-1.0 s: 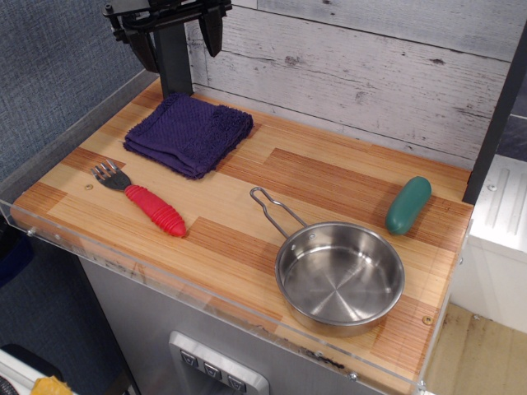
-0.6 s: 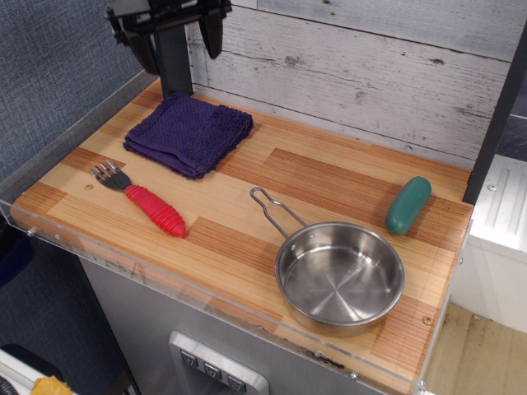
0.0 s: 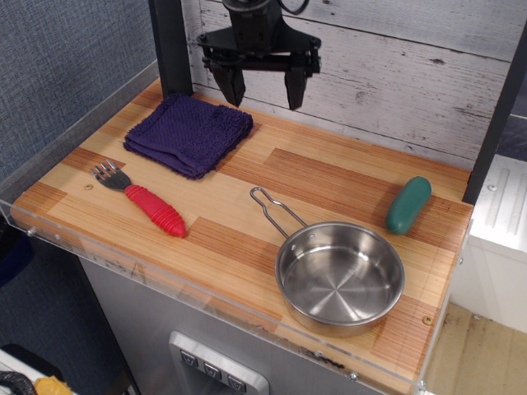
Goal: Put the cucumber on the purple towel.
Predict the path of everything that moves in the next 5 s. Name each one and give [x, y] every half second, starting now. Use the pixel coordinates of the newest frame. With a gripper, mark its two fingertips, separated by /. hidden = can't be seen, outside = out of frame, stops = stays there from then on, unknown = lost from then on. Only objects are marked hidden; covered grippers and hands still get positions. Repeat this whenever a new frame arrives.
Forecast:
green toy cucumber: [408, 205] [408, 205] [408, 205] [408, 205] [408, 205] [406, 205] [396, 163] [318, 111] [233, 88] [187, 86] [203, 114]
black robot gripper: [236, 106]/[295, 109] [283, 138]/[346, 147] [350, 173]/[414, 188] [364, 199]/[425, 218] [376, 221]/[423, 239] [380, 221]/[416, 235] [371, 179]/[406, 191] [296, 129]/[330, 135] [215, 108]/[248, 109] [172, 107]/[206, 106] [189, 133]/[221, 134]

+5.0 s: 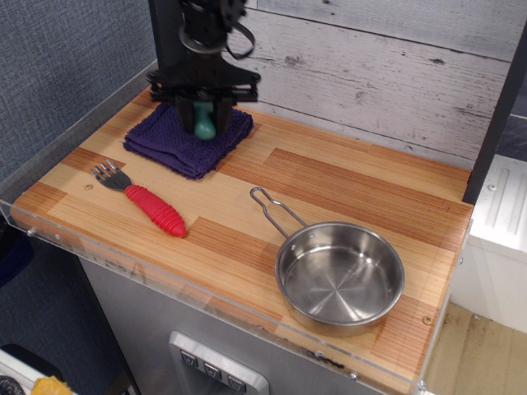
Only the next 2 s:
green toy cucumber: [203, 114] [211, 122] [210, 125] stops
black robot gripper: [189, 133]/[221, 134] [197, 140]/[232, 141] [193, 143]/[241, 141] [194, 145]/[247, 143] [203, 118]/[259, 114]

